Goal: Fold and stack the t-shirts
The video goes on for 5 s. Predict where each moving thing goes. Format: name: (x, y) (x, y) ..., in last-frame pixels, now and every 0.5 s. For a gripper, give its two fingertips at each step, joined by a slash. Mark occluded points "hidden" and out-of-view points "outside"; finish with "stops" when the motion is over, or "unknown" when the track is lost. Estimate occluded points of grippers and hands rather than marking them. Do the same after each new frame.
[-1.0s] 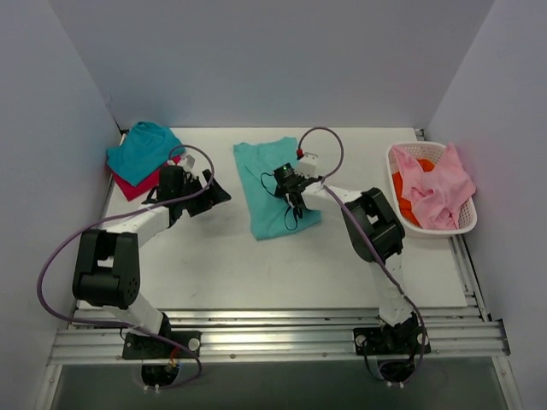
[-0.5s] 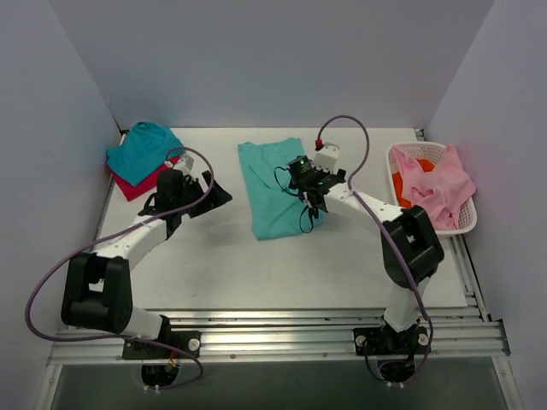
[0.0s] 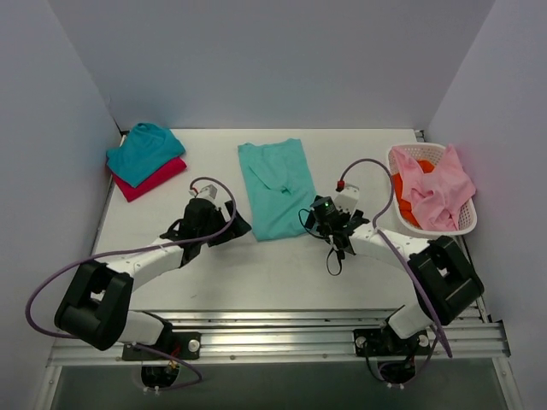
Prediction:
light teal t-shirt: (278, 188) (278, 188) (278, 188) (278, 188) (277, 187) (276, 186) (273, 198) (264, 213) (252, 206) (248, 200) (249, 198)
robot's left gripper: (230, 233)/(251, 226) (233, 234)/(253, 226) (241, 239)/(262, 231) (255, 242)/(273, 228) (252, 237)/(266, 222) (258, 233)/(260, 231) (252, 243)/(252, 243) (241, 249)/(241, 249) (227, 229)/(228, 229) (217, 220)/(218, 220) (196, 143)/(212, 127)
robot's right gripper: (314, 219)/(338, 228) (304, 218)/(325, 227) (313, 223)/(313, 223) (312, 223)/(312, 223) (311, 222)/(311, 222) (309, 221)/(309, 221) (302, 235)/(302, 235) (295, 245)/(295, 245) (282, 220)/(282, 220) (278, 208)/(278, 208) (269, 129)/(292, 139)

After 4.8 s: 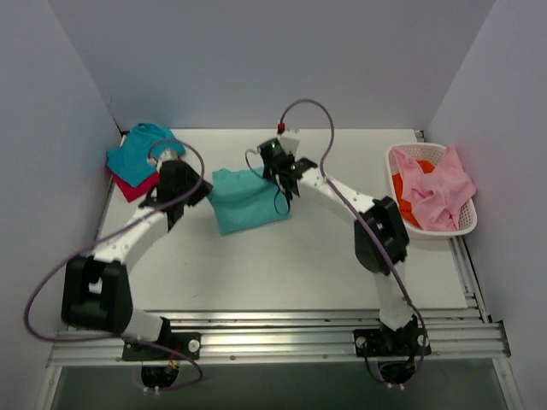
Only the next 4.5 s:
light teal t-shirt: (249, 199) (250, 194) (251, 191) (252, 191) (249, 190) (232, 180) (197, 166) (162, 159) (150, 160) (150, 161)
robot's left gripper: (204, 191)/(211, 185) (200, 145)/(216, 130) (189, 187)/(211, 174) (200, 211)/(221, 199) (221, 198)/(231, 192) (222, 187)/(222, 187) (181, 139)/(181, 139) (127, 143)/(127, 143) (114, 155)/(122, 141) (106, 166)/(121, 151)
robot's right gripper: (269, 170)/(274, 172) (295, 148)/(320, 158) (288, 170)/(314, 177) (311, 164)/(337, 174) (319, 172)/(345, 183) (324, 173)/(349, 184) (324, 172)/(350, 183) (309, 181)/(334, 190) (289, 190)/(316, 197) (283, 191)/(311, 195)

